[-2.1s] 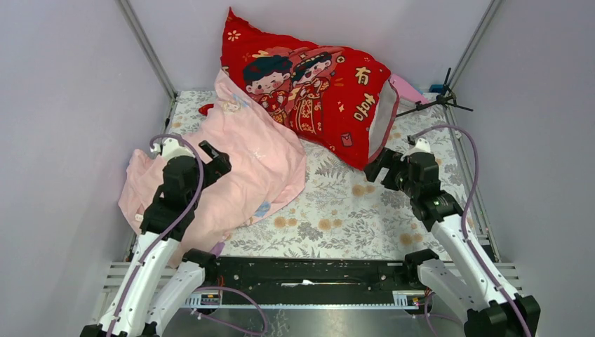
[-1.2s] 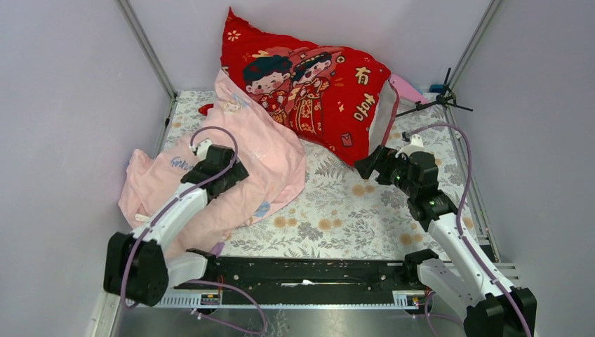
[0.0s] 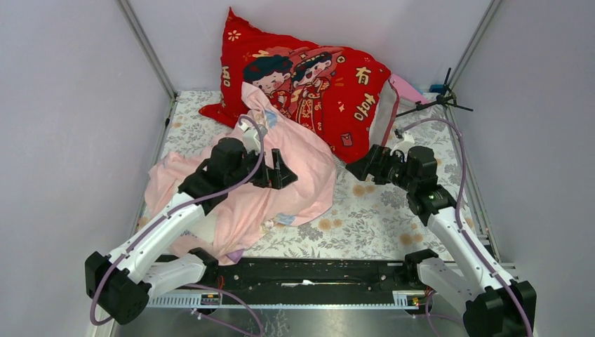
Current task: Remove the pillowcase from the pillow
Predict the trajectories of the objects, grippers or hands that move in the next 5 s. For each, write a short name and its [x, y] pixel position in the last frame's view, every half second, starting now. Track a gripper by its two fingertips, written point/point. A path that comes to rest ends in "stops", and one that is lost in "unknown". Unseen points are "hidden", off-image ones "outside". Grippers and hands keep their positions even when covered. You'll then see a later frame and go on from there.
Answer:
pink pillowcase: [251, 182] [253, 182] [253, 182] [253, 182] [250, 179] [266, 179] [295, 190] [284, 194] [286, 194] [297, 197] [302, 203]
white pillow with yellow trim: [237, 195] [237, 195] [237, 195] [237, 195] [237, 195] [248, 198] [275, 211] [274, 214] [275, 214] [284, 217] [290, 222]
robot's left gripper: [276, 173]/[296, 176] [211, 177]/[238, 167] [220, 194]/[245, 183] [224, 190]/[248, 180] [223, 189]/[248, 179] [247, 187]/[270, 181] [276, 184]/[300, 190] [298, 212]/[322, 233] [297, 224]/[297, 224] [326, 217]/[335, 226] [260, 189]/[287, 190]
robot's right gripper: [346, 166]/[364, 168] [339, 170]/[356, 174] [318, 189]/[335, 191] [305, 187]/[322, 188] [312, 176]/[312, 176] [352, 156]/[352, 156] [363, 153]/[363, 153] [358, 153]/[358, 153] [354, 153]/[364, 153] [366, 155]/[387, 155] [330, 171]/[354, 167]

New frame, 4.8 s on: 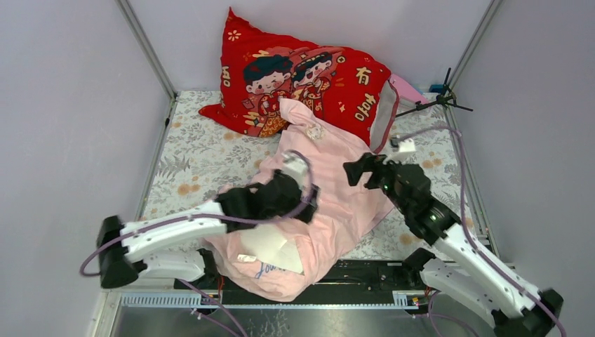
pink pillowcase: [303, 202] [301, 204] [301, 203] [301, 201] [301, 203] [301, 202] [296, 202] [362, 188] [360, 200] [362, 199] [362, 194]
white pillow with yellow trim: [291, 222] [289, 222] [289, 222] [289, 222] [289, 223] [289, 222] [288, 222] [348, 214] [354, 216] [354, 215] [354, 209]
robot's left gripper: [293, 196]/[317, 207] [243, 202]/[269, 197] [245, 198]/[271, 192] [243, 194]/[268, 188] [242, 194]/[267, 187] [241, 194]/[266, 187] [239, 193]/[264, 186] [242, 195]/[267, 188] [261, 204]/[283, 200] [271, 211]/[285, 209] [285, 203]/[285, 203]
robot's right gripper: [344, 164]/[369, 161] [321, 184]/[345, 181] [324, 184]/[324, 184] [334, 157]/[337, 157] [325, 178]/[349, 175] [318, 186]/[335, 184] [331, 175]/[331, 175] [373, 147]/[400, 155] [326, 176]/[347, 167] [313, 212]/[325, 199] [325, 184]/[325, 184]

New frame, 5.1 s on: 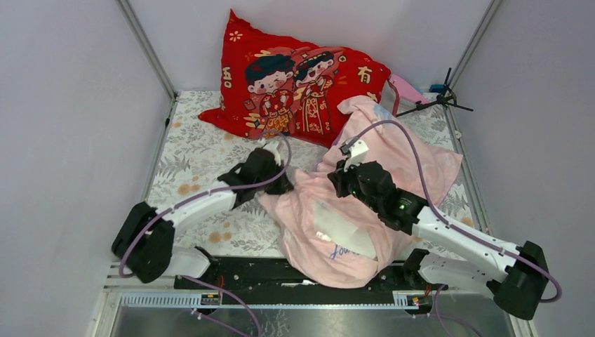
pink pillowcase: [363, 193] [353, 182] [353, 182] [353, 182] [353, 182] [360, 181] stops
white pillow with yellow trim: [354, 208] [338, 190] [338, 190] [338, 190] [338, 190] [338, 189] [337, 190] [337, 190] [338, 189] [342, 186] [342, 185]
small black tripod: [439, 99] [449, 107] stops
robot's left gripper: [292, 187]/[292, 187] [257, 145]/[280, 139] [282, 171]/[301, 169] [294, 186]/[313, 185] [274, 194]/[290, 190] [271, 193]/[271, 193] [271, 193]/[273, 193] [264, 198]/[272, 195] stops
robot's right gripper: [328, 174]/[328, 174] [329, 172]/[329, 172] [328, 173]/[328, 173] [315, 182]/[333, 174] [315, 191]/[330, 184] [349, 175]/[349, 175] [303, 181]/[324, 171] [281, 208]/[304, 194] [299, 200]/[300, 199] [315, 194]/[315, 194] [317, 192]/[317, 192]

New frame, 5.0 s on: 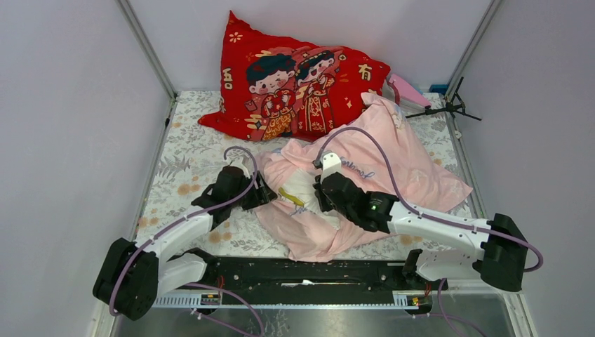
pink pillowcase: [360, 181] [358, 180] [360, 180] [364, 180] [368, 182] [364, 187] [360, 191] [360, 191] [363, 190] [368, 188] [370, 188]
white pillow with yellow trim: [342, 185] [342, 183] [342, 182] [343, 179] [347, 179] [342, 184] [340, 187] [340, 187] [345, 185] [352, 181] [356, 179]
robot's left gripper: [262, 199]/[275, 195] [263, 169]/[280, 168] [263, 172]/[272, 170] [263, 179]/[269, 176] [266, 181]/[271, 178] [278, 191]/[283, 189] [284, 190]/[289, 188] [286, 189]/[291, 187] [288, 187]/[293, 186] [285, 185]/[291, 183] [278, 180]/[289, 179]
robot's right gripper: [317, 192]/[317, 192] [317, 191]/[317, 191] [317, 192]/[317, 192] [338, 182]/[338, 182] [350, 181]/[350, 181] [310, 195]/[315, 192] [283, 203]/[302, 187] [295, 202]/[310, 192] [310, 189]/[310, 189] [341, 166]/[342, 166] [332, 167]/[332, 167]

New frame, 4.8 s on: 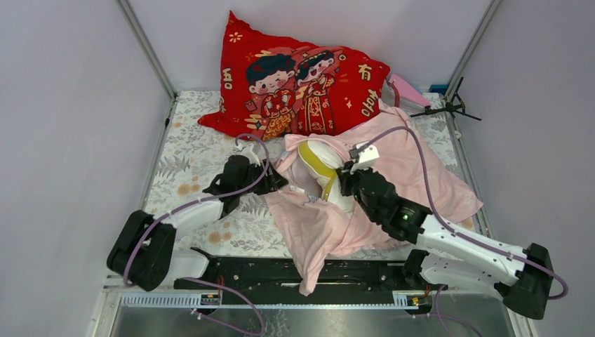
pink pillowcase: [370, 188] [370, 189] [372, 189] [368, 188] [369, 182] [370, 182] [365, 177] [364, 170] [366, 167] [373, 173] [372, 175]
white pillow with yellow trim: [357, 179] [353, 180] [353, 180] [354, 182] [354, 173] [355, 173] [353, 166] [354, 158] [354, 158] [353, 169] [353, 172]
robot's left gripper: [278, 183]/[287, 181] [279, 180]/[295, 180] [316, 202]/[323, 206] [323, 229]/[328, 235] [303, 233]/[311, 238] [301, 219]/[312, 231] [316, 228]/[317, 228] [325, 228]/[325, 228] [307, 214]/[320, 223] [278, 185]/[299, 189] [275, 177]/[295, 176]
robot's right gripper: [339, 167]/[339, 167] [324, 169]/[324, 169] [323, 169]/[323, 169] [328, 163]/[328, 163] [328, 148]/[328, 148] [329, 147]/[330, 147] [326, 139]/[326, 139] [326, 128]/[326, 128] [324, 132]/[324, 132] [320, 153]/[320, 153] [320, 159]/[320, 159]

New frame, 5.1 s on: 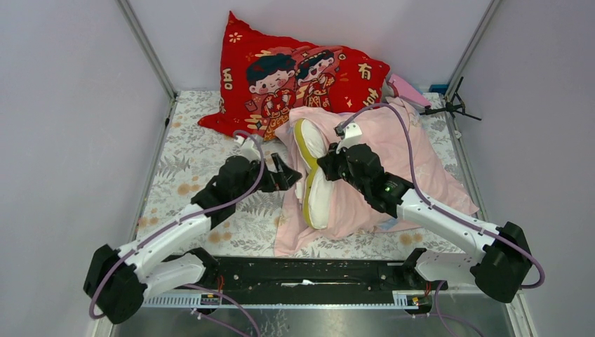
pink pillowcase: [372, 176] [373, 177] [374, 178] [361, 181] [342, 186] [334, 193] [339, 197] [337, 196] [337, 193] [342, 191] [351, 195]
white pillow with yellow trim: [352, 173] [352, 174] [351, 174] [334, 173] [310, 171] [288, 175] [294, 178] [293, 175] [291, 169] [289, 169] [304, 198]
robot's left gripper: [282, 176]/[302, 175] [308, 184]/[324, 186] [315, 187]/[316, 187] [304, 184]/[305, 184] [265, 175]/[266, 175] [235, 176]/[236, 175] [258, 176]/[259, 176] [257, 174]/[259, 174] [233, 165]/[235, 164] [242, 165]/[244, 165] [291, 198]/[297, 200]
robot's right gripper: [319, 160]/[319, 160] [318, 161]/[318, 161] [306, 163]/[328, 156] [315, 174]/[339, 167] [340, 172]/[368, 173] [346, 166]/[374, 169] [311, 182]/[335, 172] [297, 211]/[320, 196] [334, 194]/[361, 190] [352, 178]/[379, 179] [342, 170]/[370, 169]

